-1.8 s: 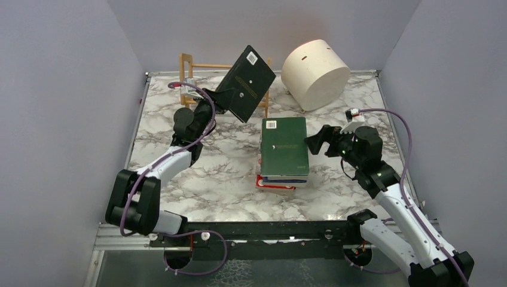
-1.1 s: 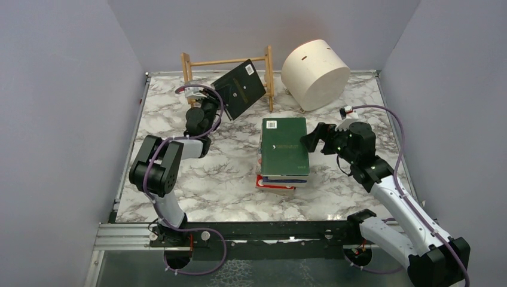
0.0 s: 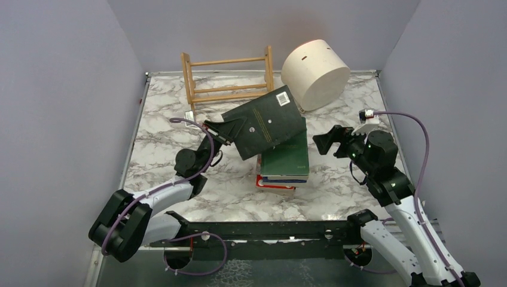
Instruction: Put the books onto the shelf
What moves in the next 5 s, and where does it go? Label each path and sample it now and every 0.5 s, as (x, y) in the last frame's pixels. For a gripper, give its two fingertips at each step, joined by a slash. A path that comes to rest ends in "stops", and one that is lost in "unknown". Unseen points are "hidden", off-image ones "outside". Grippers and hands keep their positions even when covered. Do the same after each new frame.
dark green-black book: (264, 123) (267, 126) (270, 129) (274, 133) (278, 136) (276, 139) (274, 143) stops
robot's left gripper: (244, 115)/(244, 115) (249, 126)/(250, 125) (252, 125)/(253, 124) (255, 127)/(256, 126) (260, 136)/(261, 135) (262, 148)/(262, 147) (257, 154)/(260, 155) (258, 158)/(261, 158) (263, 159)/(267, 160) (269, 162)/(274, 163) (266, 164)/(272, 165)
robot's right gripper: (315, 136)/(337, 136) (313, 141)/(334, 140) (309, 143)/(330, 143) (306, 141)/(327, 141) (305, 140)/(326, 139) (306, 138)/(327, 138) (305, 136)/(326, 136) (304, 135)/(324, 135) stops

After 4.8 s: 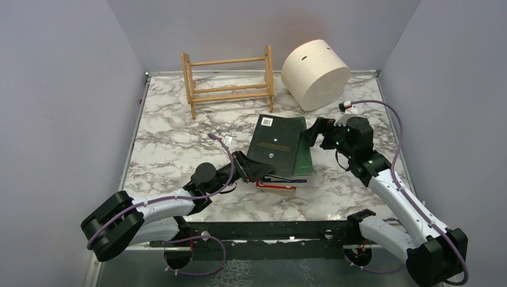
robot's left gripper: (269, 164)/(274, 165) (263, 164)/(270, 166) (261, 162)/(269, 164) (257, 160)/(265, 161) (252, 156)/(260, 156) (252, 150)/(259, 148) (256, 148)/(261, 144) (256, 142)/(259, 138) (258, 141)/(260, 138) (260, 139)/(262, 136) (260, 137)/(261, 135)

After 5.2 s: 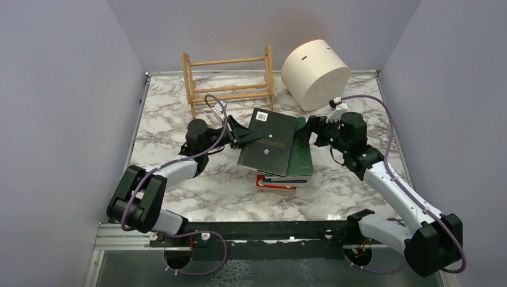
dark green-black book: (267, 142) (261, 127) (254, 112) (245, 92) (231, 64) (245, 57) (254, 59) (256, 59) (261, 60) stops
robot's left gripper: (260, 136)/(261, 134) (255, 119)/(256, 118) (245, 108)/(245, 107) (234, 89)/(236, 88) (224, 61)/(227, 60) (244, 52)/(248, 52) (249, 57)/(253, 57) (255, 55)/(258, 55) (259, 58)/(262, 58) stops
robot's right gripper: (294, 132)/(313, 130) (298, 121)/(320, 117) (301, 107)/(324, 103) (298, 116)/(320, 111) (301, 114)/(323, 108) (300, 115)/(322, 109) stops

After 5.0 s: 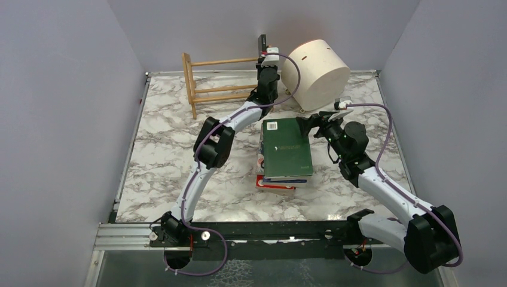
robot's left gripper: (259, 60)/(263, 60) (258, 59)/(261, 59) (259, 60)/(264, 59) (256, 55)/(267, 54) (257, 53)/(269, 52) (258, 49)/(271, 48) (232, 52)/(248, 48) (219, 69)/(234, 64) (209, 74)/(222, 67) (201, 78)/(212, 71) (195, 88)/(206, 81)

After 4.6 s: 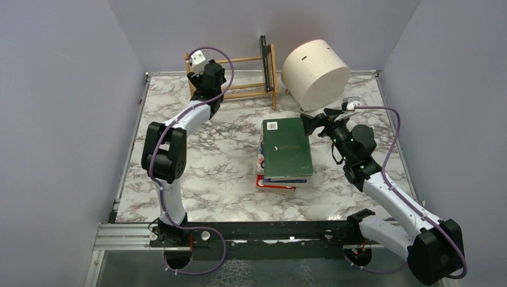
dark green-black book: (265, 63) (265, 63) (262, 65) (256, 66) (251, 68) stops
wooden book rack: (231, 79) (231, 79) (228, 80) (222, 81) (217, 81) stops
robot's left gripper: (200, 80)/(212, 73) (194, 88)/(206, 81) (193, 87)/(204, 81) (184, 89)/(195, 82) (177, 91)/(188, 85) (180, 90)/(190, 84) (200, 70)/(212, 65) (238, 106)/(252, 104) (244, 119)/(258, 118) (247, 124)/(261, 124) (251, 131)/(264, 131)
robot's right gripper: (302, 114)/(324, 108) (302, 114)/(324, 108) (302, 114)/(324, 108) (302, 114)/(324, 108) (302, 114)/(324, 109) (301, 114)/(324, 109) (304, 113)/(326, 109) (309, 105)/(333, 106) (308, 112)/(333, 113) (313, 120)/(338, 121) (310, 123)/(334, 123)

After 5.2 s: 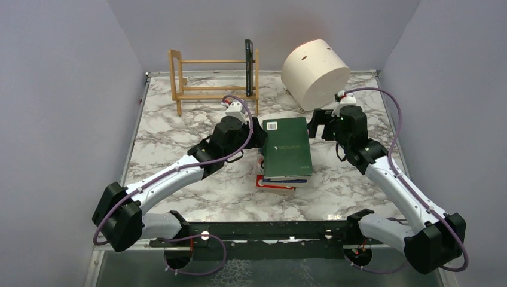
robot's left gripper: (252, 133)/(266, 133) (258, 129)/(271, 130) (259, 132)/(272, 133) (263, 139)/(275, 140) (265, 140)/(277, 141) (263, 141)/(275, 142) (262, 143)/(273, 144) stops
robot's right gripper: (309, 124)/(333, 124) (307, 125)/(331, 123) (306, 124)/(330, 123) (305, 125)/(328, 123) (306, 125)/(329, 123) (318, 131)/(342, 133) (318, 147)/(341, 150) (314, 150)/(336, 151) stops

